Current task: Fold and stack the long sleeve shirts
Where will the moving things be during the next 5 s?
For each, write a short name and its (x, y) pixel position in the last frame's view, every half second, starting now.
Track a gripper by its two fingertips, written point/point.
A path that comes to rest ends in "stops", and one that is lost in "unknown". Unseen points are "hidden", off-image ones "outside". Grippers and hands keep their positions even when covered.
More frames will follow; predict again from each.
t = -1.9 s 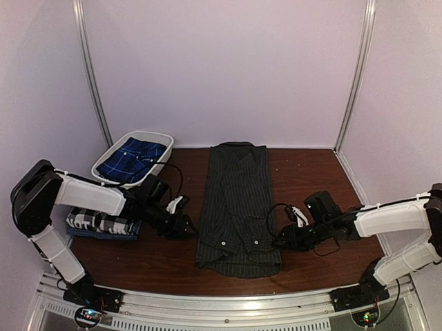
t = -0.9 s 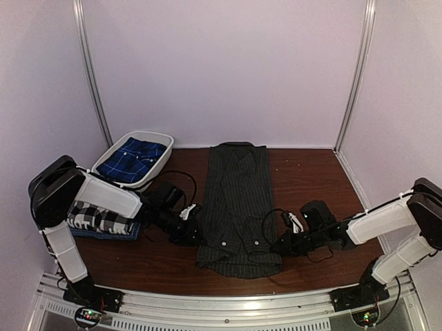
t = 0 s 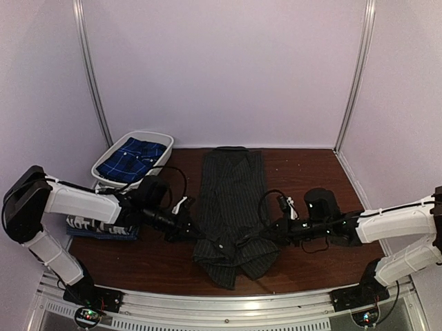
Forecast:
dark pinstriped shirt: (234, 217) (232, 191) (231, 188) stops
robot's left gripper: (204, 236)/(204, 236) (207, 192)/(207, 192) (206, 195)/(207, 194) (197, 190)/(204, 181) (190, 192)/(199, 186) (195, 208)/(204, 206) (201, 205)/(205, 204) (206, 186)/(206, 186) (201, 177)/(208, 169) (195, 187)/(203, 183) (199, 215)/(209, 211)
robot's right gripper: (260, 235)/(260, 235) (250, 186)/(250, 186) (257, 195)/(257, 195) (258, 183)/(266, 194) (259, 189)/(273, 192) (259, 209)/(270, 208) (257, 201)/(262, 200) (258, 181)/(258, 181) (254, 173)/(268, 176) (256, 193)/(269, 193) (253, 209)/(266, 210)

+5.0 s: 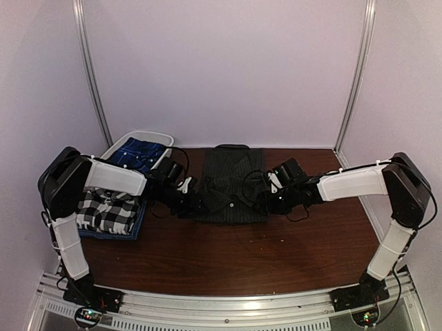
robot's left gripper: (199, 215)/(209, 211) (203, 213)/(208, 211) (210, 200)/(210, 200) (218, 173)/(218, 173) (229, 175)/(233, 173) (221, 166)/(230, 161) (200, 180)/(205, 176) (185, 208)/(192, 204) (189, 211)/(196, 208) (194, 217)/(195, 216) (194, 221)/(194, 221)
robot's right gripper: (253, 208)/(266, 209) (251, 205)/(260, 207) (244, 179)/(244, 179) (236, 179)/(241, 180) (242, 148)/(256, 153) (234, 171)/(244, 173) (219, 180)/(224, 180) (217, 183)/(229, 183) (229, 167)/(239, 168) (246, 179)/(252, 180) (255, 184)/(263, 186)

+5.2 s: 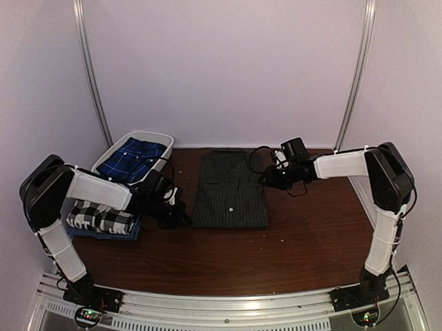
dark pinstriped shirt: (230, 190) (226, 196) (225, 198) (223, 199) (223, 201) (222, 204) (222, 207) (223, 201) (225, 196) (225, 201) (225, 202)
robot's left gripper: (191, 223)/(191, 223) (186, 230)/(186, 230) (184, 233)/(184, 233) (184, 234)/(184, 234) (184, 234)/(184, 234) (177, 242)/(177, 242) (171, 239)/(171, 239) (190, 169)/(190, 169) (196, 182)/(196, 182) (188, 176)/(190, 175) (173, 181)/(191, 174)
robot's right gripper: (259, 182)/(267, 184) (254, 224)/(262, 224) (260, 233)/(269, 234) (255, 237)/(263, 238) (259, 237)/(261, 237) (261, 240)/(261, 240) (263, 240)/(263, 240) (253, 166)/(253, 166) (252, 179)/(252, 179) (258, 174)/(262, 175) (250, 169)/(260, 171)

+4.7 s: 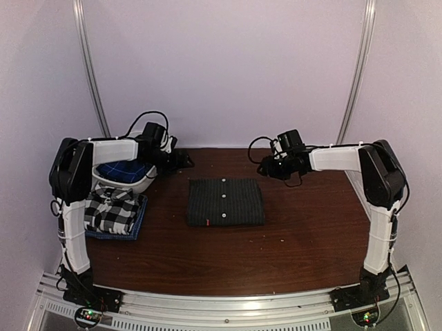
dark pinstriped shirt: (225, 202) (226, 202) (226, 202) (226, 202) (226, 201) (222, 204) (205, 201) (186, 197) (171, 191) (174, 193) (210, 213)
robot's left gripper: (177, 173)/(194, 166) (177, 194)/(194, 188) (184, 206)/(194, 202) (188, 207)/(195, 204) (196, 204)/(196, 204) (191, 202)/(191, 202) (175, 196)/(175, 196) (166, 180)/(166, 180) (172, 163)/(173, 163) (178, 171)/(178, 171) (241, 220)/(246, 220)
robot's right gripper: (258, 171)/(269, 173) (239, 177)/(247, 178) (247, 202)/(252, 203) (249, 206)/(254, 206) (250, 206)/(255, 206) (248, 197)/(254, 197) (212, 198)/(217, 197) (207, 214)/(212, 213) (182, 210)/(186, 210) (188, 208)/(194, 209) (258, 159)/(269, 165)

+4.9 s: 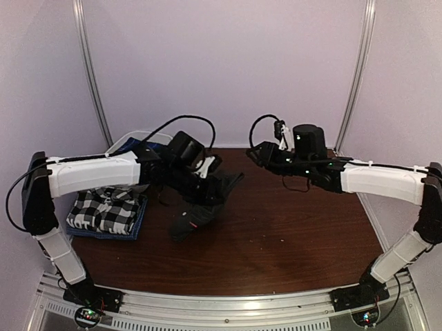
dark pinstriped shirt: (204, 205) (230, 236) (229, 237) (228, 235) (227, 228) (237, 225) (244, 225) (245, 225) (245, 225) (248, 225) (271, 221)
robot's left gripper: (223, 202)/(224, 202) (228, 206)/(239, 205) (186, 205)/(198, 204) (189, 221)/(200, 221) (202, 215)/(203, 215) (196, 216)/(205, 215) (206, 204)/(210, 204) (205, 226)/(209, 226) (175, 199)/(185, 197) (152, 212)/(162, 210) (151, 213)/(160, 212)
robot's right gripper: (246, 154)/(256, 159) (269, 215)/(286, 220) (264, 237)/(280, 241) (260, 237)/(272, 239) (253, 219)/(253, 219) (275, 208)/(285, 208) (260, 204)/(269, 204) (270, 241)/(279, 241) (278, 220)/(295, 222) (277, 225)/(280, 225) (303, 216)/(303, 216)

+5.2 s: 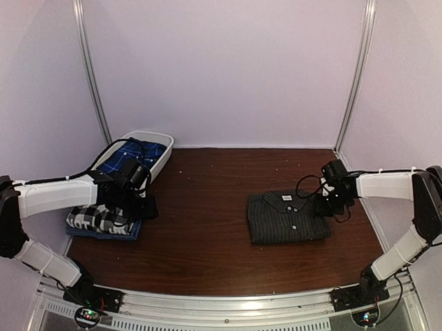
black and white checkered shirt: (105, 210) (105, 210) (105, 210) (105, 210) (108, 211) (160, 212) (182, 212) (191, 212) (198, 212) stops
blue small-check shirt: (107, 217) (107, 217) (107, 217) (107, 217) (111, 219) (160, 221) (182, 219) (190, 219) (196, 219) stops
robot's left gripper: (148, 215)/(157, 214) (139, 217)/(150, 216) (140, 213)/(148, 214) (136, 214)/(143, 216) (146, 214)/(146, 214) (198, 212)/(198, 212) (225, 216)/(225, 216) (237, 215)/(237, 215) (242, 209)/(252, 209) (249, 214)/(261, 215) (253, 220)/(264, 220)
robot's right gripper: (318, 212)/(319, 212) (316, 190)/(331, 193) (310, 181)/(323, 184) (308, 184)/(321, 187) (306, 183)/(319, 186) (305, 183)/(318, 186) (306, 188)/(319, 191) (306, 193)/(319, 196) (314, 200)/(329, 204) (318, 210)/(331, 214) (314, 212)/(325, 215)

